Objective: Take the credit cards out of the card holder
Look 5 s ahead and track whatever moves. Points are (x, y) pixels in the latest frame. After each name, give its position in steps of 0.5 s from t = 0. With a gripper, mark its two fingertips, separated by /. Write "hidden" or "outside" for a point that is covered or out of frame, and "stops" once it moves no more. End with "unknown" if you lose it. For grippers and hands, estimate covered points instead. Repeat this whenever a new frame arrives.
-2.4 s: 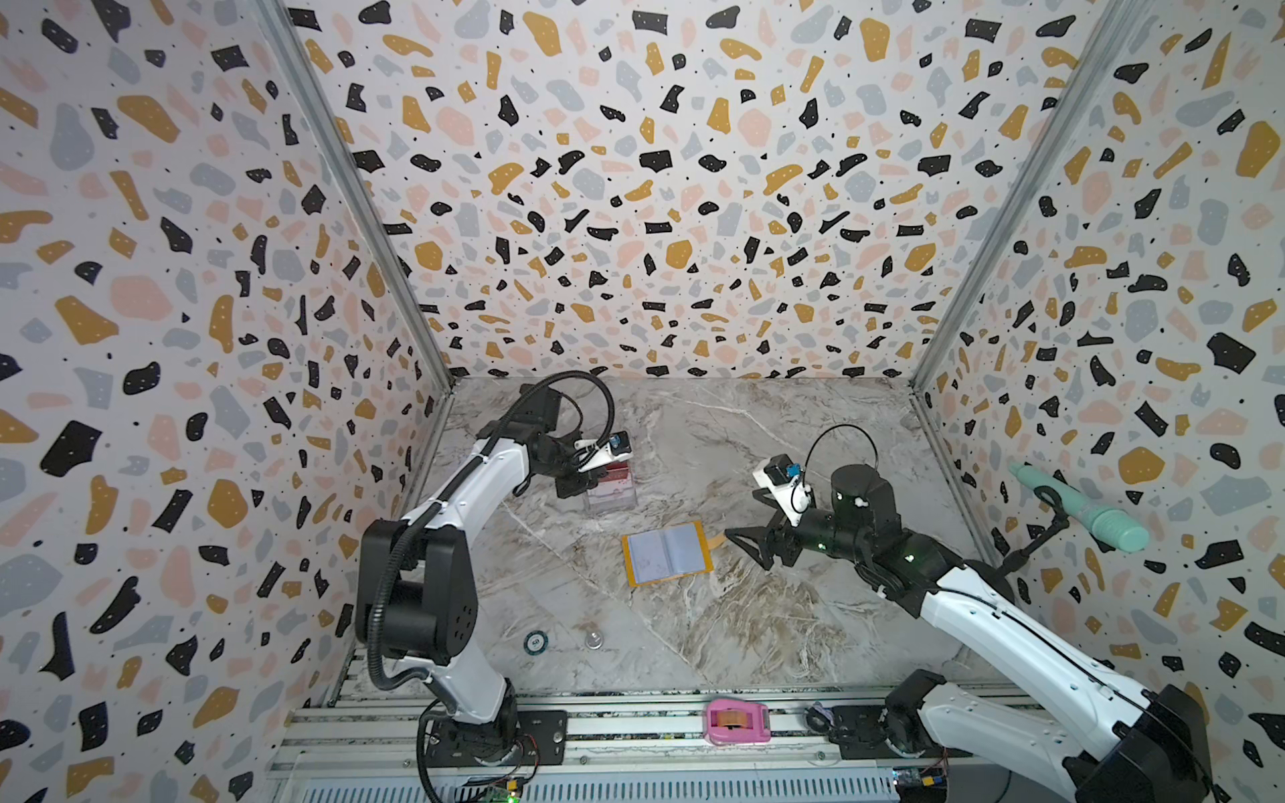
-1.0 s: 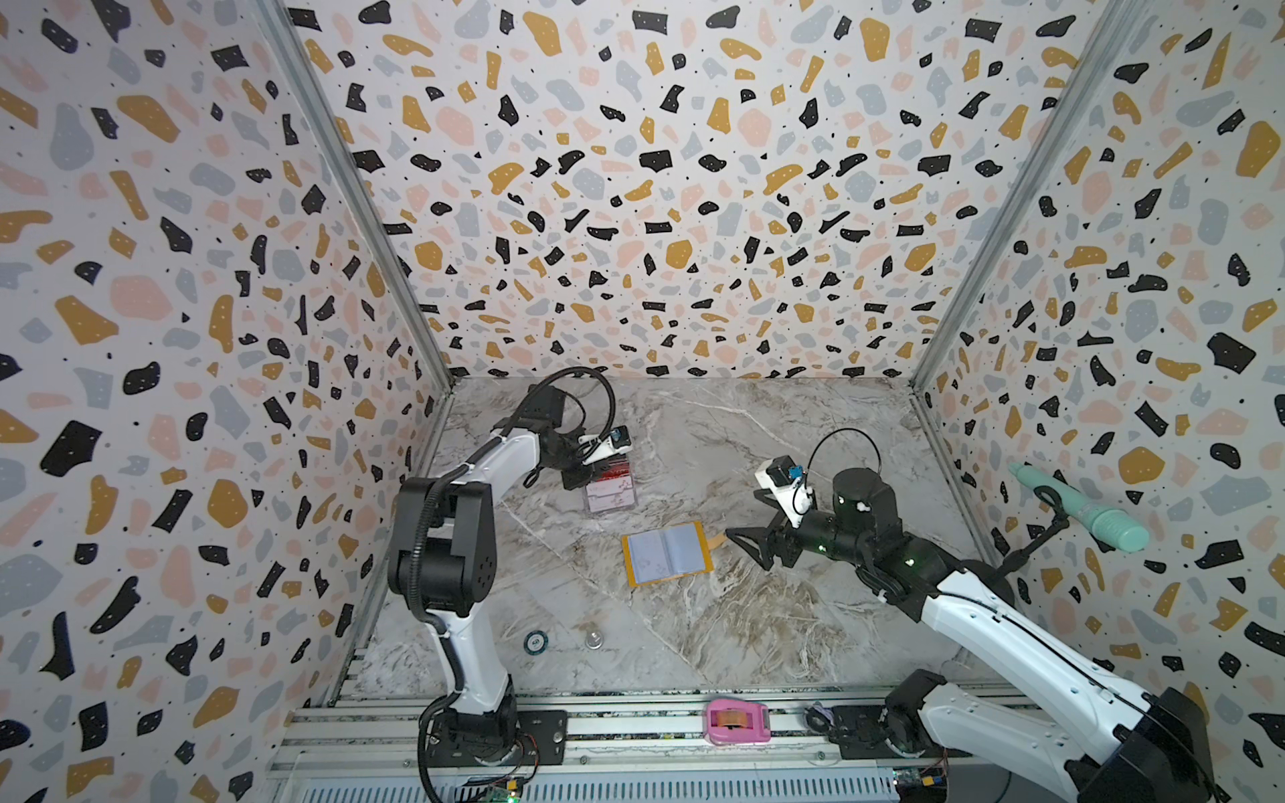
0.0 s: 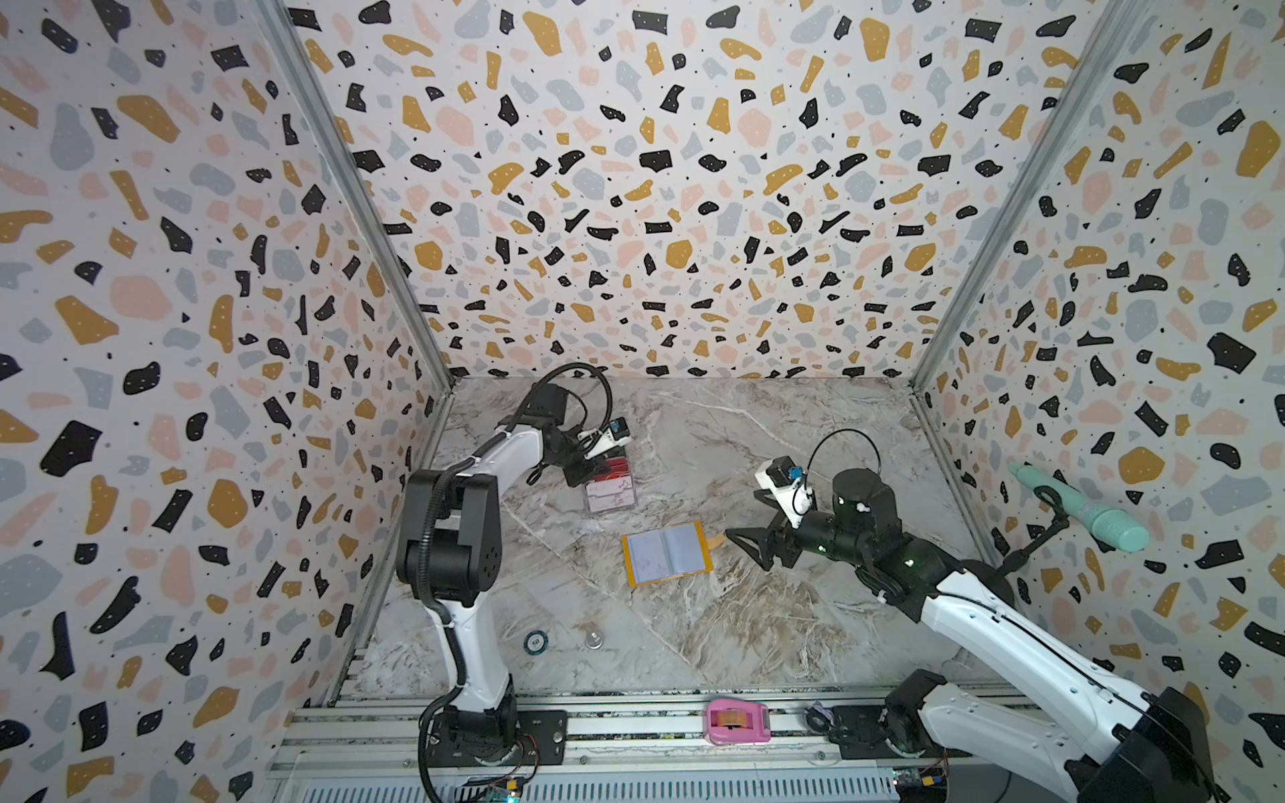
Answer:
robot's left gripper: (603, 457)/(607, 466) (594, 437)/(601, 451) (597, 449)/(613, 459) (607, 520)/(621, 521) (623, 553)/(629, 553) (632, 563)/(632, 563) stops
robot's right gripper: (727, 532)/(753, 498) (725, 532)/(752, 499) (722, 529)/(752, 503) (711, 523)/(743, 499) (684, 541)/(715, 520) (659, 558)/(688, 539) (644, 565)/(671, 546) (635, 566)/(660, 547) (636, 568)/(662, 550) (642, 561)/(661, 549) (654, 553)/(670, 544)

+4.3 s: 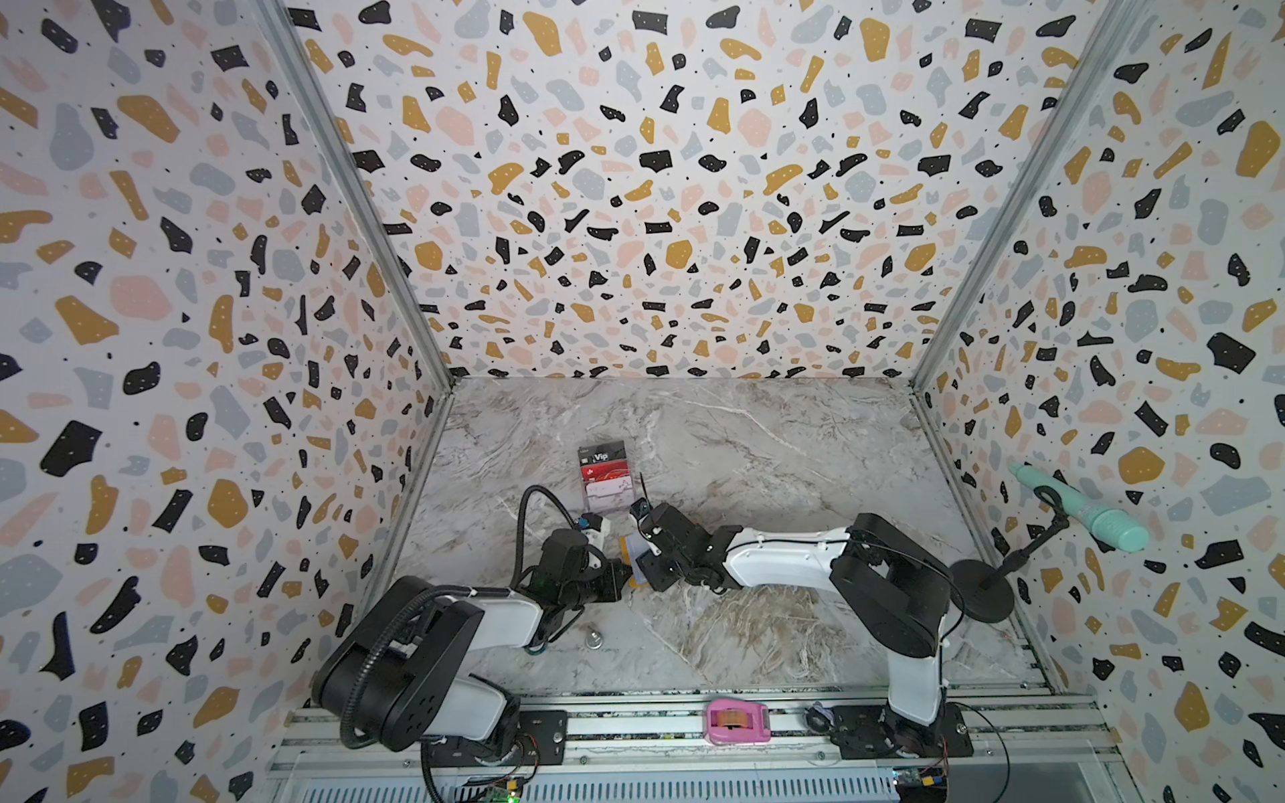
robot's right gripper: (639, 564)/(661, 549) (646, 557)/(663, 547) (665, 551)/(681, 543) (680, 542)/(696, 535) (687, 532)/(707, 523) (660, 551)/(673, 546) (654, 556)/(665, 554) stops

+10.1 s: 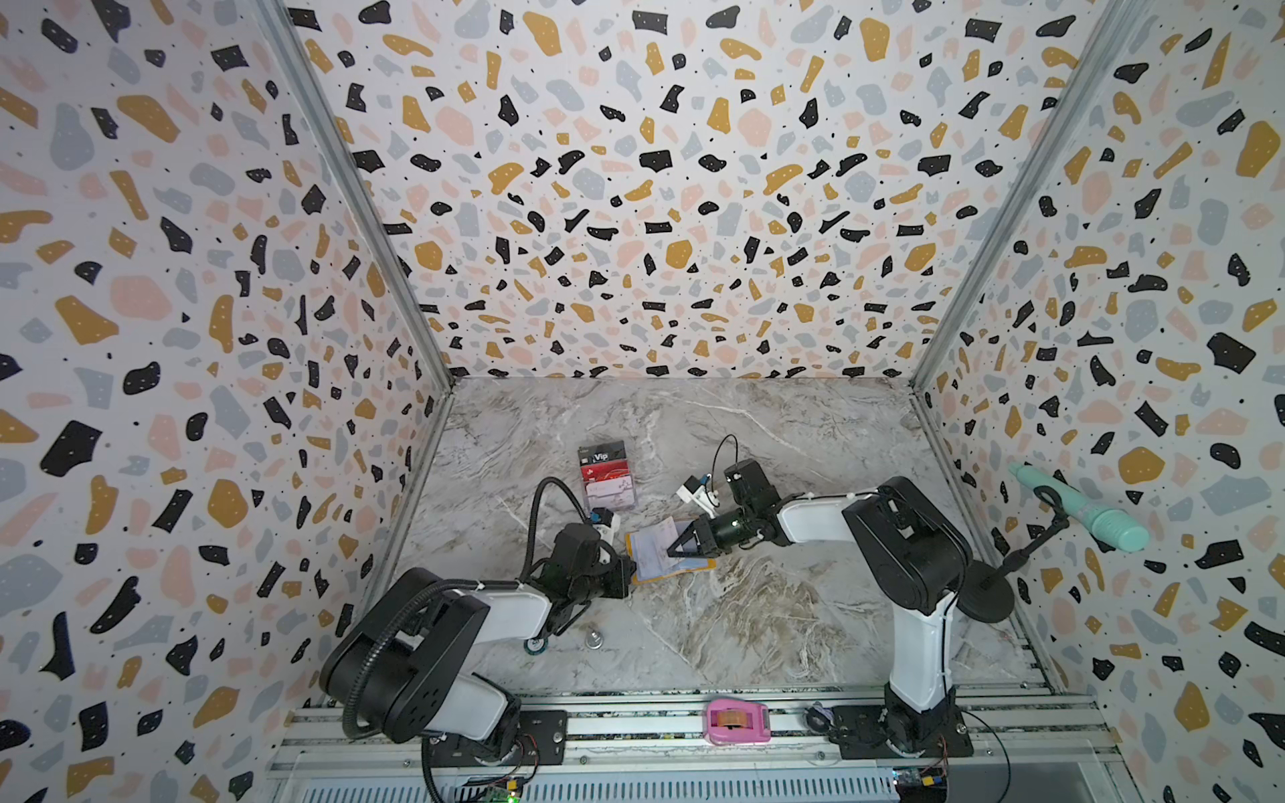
pale pink credit card: (650, 550) (649, 550) (674, 536) (687, 533) (683, 545) (681, 544) (675, 521) (661, 492) (660, 489) (659, 486) (678, 487)
robot's left gripper: (635, 565)/(635, 565) (635, 568)/(635, 568) (633, 549)/(647, 552) (654, 523)/(674, 534) (675, 542)/(680, 548) (678, 545)/(678, 545) (664, 512)/(664, 512) (649, 491)/(649, 491) (646, 488)/(646, 488) (646, 488)/(648, 490) (636, 487)/(653, 499)
robot's right gripper: (670, 550)/(672, 551) (685, 543)/(686, 543) (696, 538)/(696, 538) (698, 541)/(698, 541) (688, 564)/(688, 564) (688, 565)/(686, 553) (691, 552)/(693, 534) (672, 525)/(671, 512) (673, 511)/(672, 506) (673, 505)/(673, 505) (703, 502)/(703, 502)

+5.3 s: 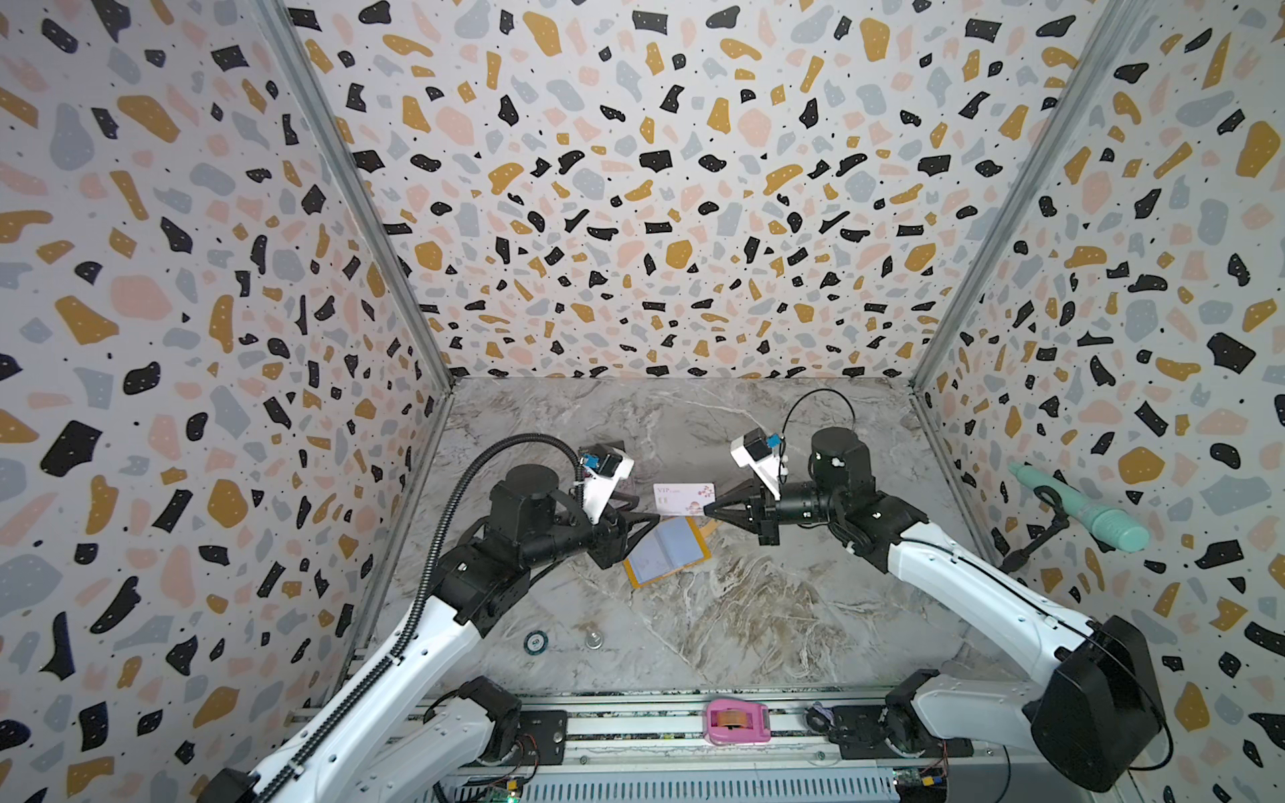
pale pink credit card: (683, 498) (671, 566) (662, 570) (655, 574) (655, 572) hidden hidden (610, 484) stops
robot's left gripper: (640, 503)/(657, 520) (650, 547)/(659, 566) (656, 564)/(660, 575) (659, 570)/(660, 573) (657, 564)/(657, 564) (633, 518)/(633, 518) (606, 489)/(606, 489) stops
robot's right gripper: (705, 516)/(705, 516) (692, 569)/(692, 569) (679, 574)/(679, 574) (678, 573)/(678, 573) (678, 573)/(677, 563) (707, 561)/(714, 534) (718, 554)/(731, 526) stops

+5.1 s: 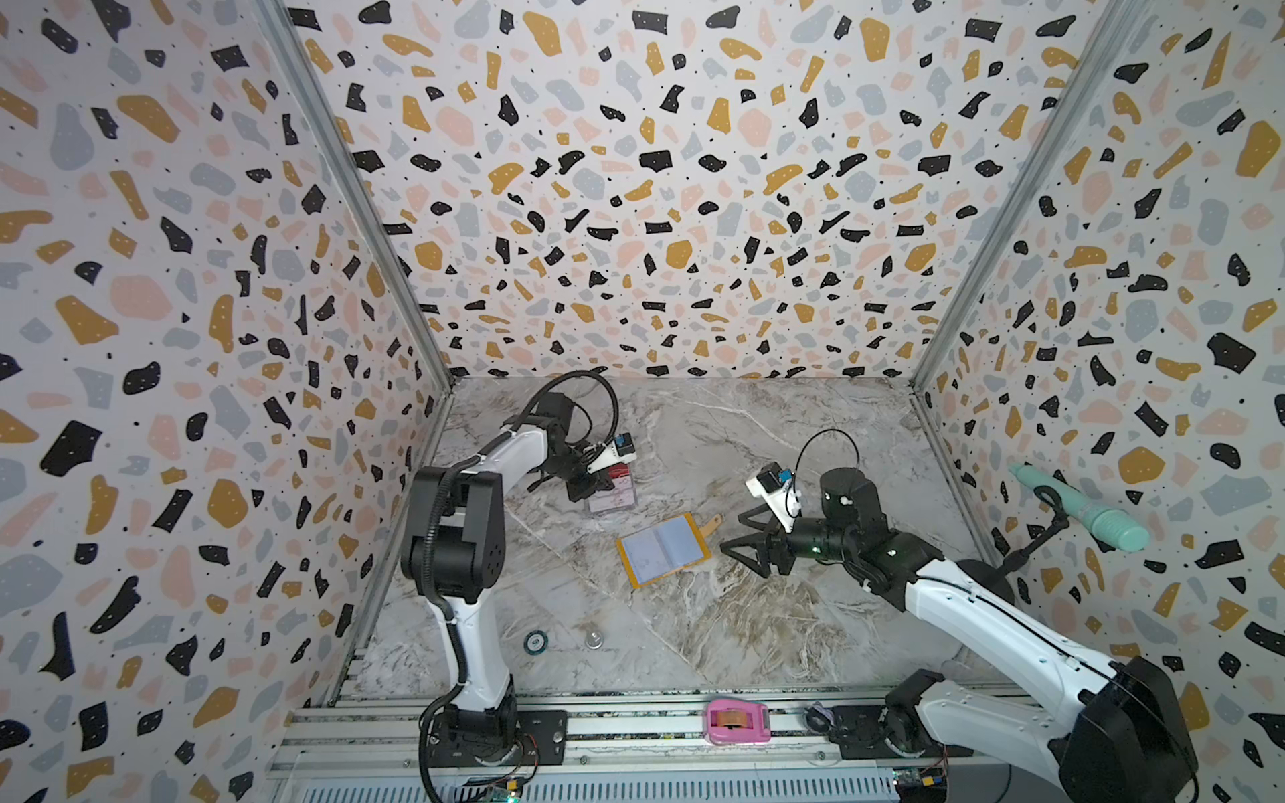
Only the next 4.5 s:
robot's left gripper: (612, 484)/(612, 484) (611, 486)/(611, 487) (611, 484)/(612, 487) (612, 480)/(615, 488) (607, 457)/(613, 472) (595, 456)/(610, 471) (609, 473)/(626, 478) (629, 525)/(630, 525) (633, 559)/(633, 559) (635, 569)/(635, 569)
robot's right gripper: (722, 546)/(738, 521) (722, 546)/(739, 521) (722, 546)/(739, 521) (722, 546)/(739, 521) (723, 543)/(741, 519) (726, 538)/(746, 515) (722, 535)/(744, 516) (712, 539)/(735, 521) (696, 542)/(721, 524) (675, 552)/(702, 534)

